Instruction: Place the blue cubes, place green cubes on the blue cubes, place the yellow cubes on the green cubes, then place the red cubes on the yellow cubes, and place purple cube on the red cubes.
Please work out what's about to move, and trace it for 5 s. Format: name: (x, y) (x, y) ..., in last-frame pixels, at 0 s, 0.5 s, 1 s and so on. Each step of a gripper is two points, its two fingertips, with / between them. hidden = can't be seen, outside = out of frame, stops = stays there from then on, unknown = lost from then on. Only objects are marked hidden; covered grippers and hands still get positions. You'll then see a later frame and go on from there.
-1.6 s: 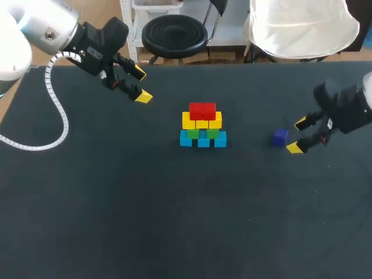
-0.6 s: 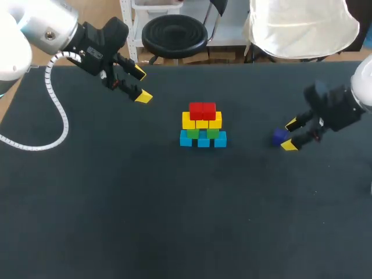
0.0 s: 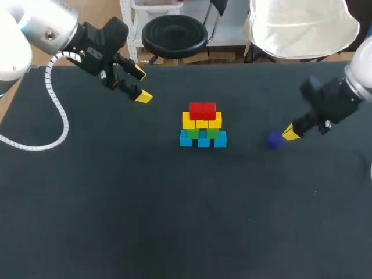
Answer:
purple cube: (275, 139) (275, 139) (276, 139) (276, 139) (276, 137) (277, 135) (278, 131) (266, 133) stops
robot's right gripper: (286, 138)/(286, 137) (288, 130)/(288, 125) (280, 146)/(286, 126) (276, 148)/(282, 128) (273, 146)/(279, 127) (276, 140)/(278, 133) (279, 135)/(277, 127) (268, 137)/(265, 129) (270, 138)/(264, 124) (277, 138)/(274, 117) (274, 141)/(270, 119)

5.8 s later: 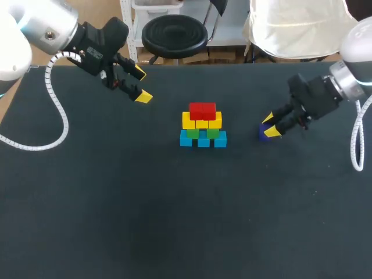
purple cube: (266, 133) (268, 123) (265, 118) (264, 117) (258, 106) (251, 98) (243, 96) (232, 95) (221, 96) (210, 97) (205, 103)
robot's right gripper: (267, 134)/(265, 126) (268, 125)/(267, 118) (265, 118)/(264, 111) (265, 118)/(264, 111) (261, 108)/(260, 100) (249, 97)/(248, 87) (250, 100)/(250, 90) (233, 97)/(232, 86) (220, 98)/(221, 87) (211, 99)/(212, 88) (205, 106)/(207, 96)

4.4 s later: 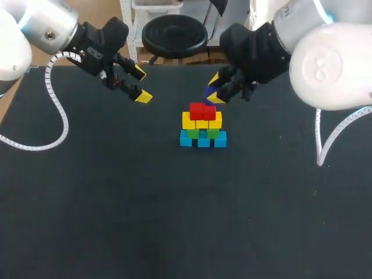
purple cube: (211, 96) (205, 102) (206, 107) (208, 111) (206, 107) (204, 105) stops
robot's right gripper: (211, 99)/(212, 88) (206, 105)/(207, 94) (207, 108)/(209, 98) (208, 113)/(209, 104) (206, 109)/(207, 100) (204, 107)/(204, 98) (205, 106)/(205, 97) (205, 104)/(205, 95) (205, 105)/(205, 96) (204, 104)/(204, 95) (203, 107)/(204, 87)

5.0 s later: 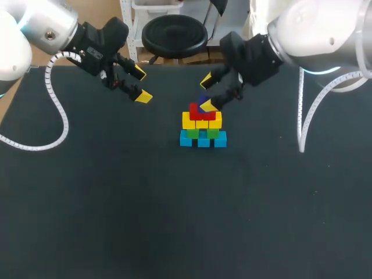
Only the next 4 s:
robot's right gripper: (203, 107)/(204, 87) (210, 100)/(211, 78) (210, 110)/(210, 107) (210, 116)/(210, 115) (208, 113)/(208, 113) (208, 111)/(208, 111) (207, 109)/(207, 109) stops

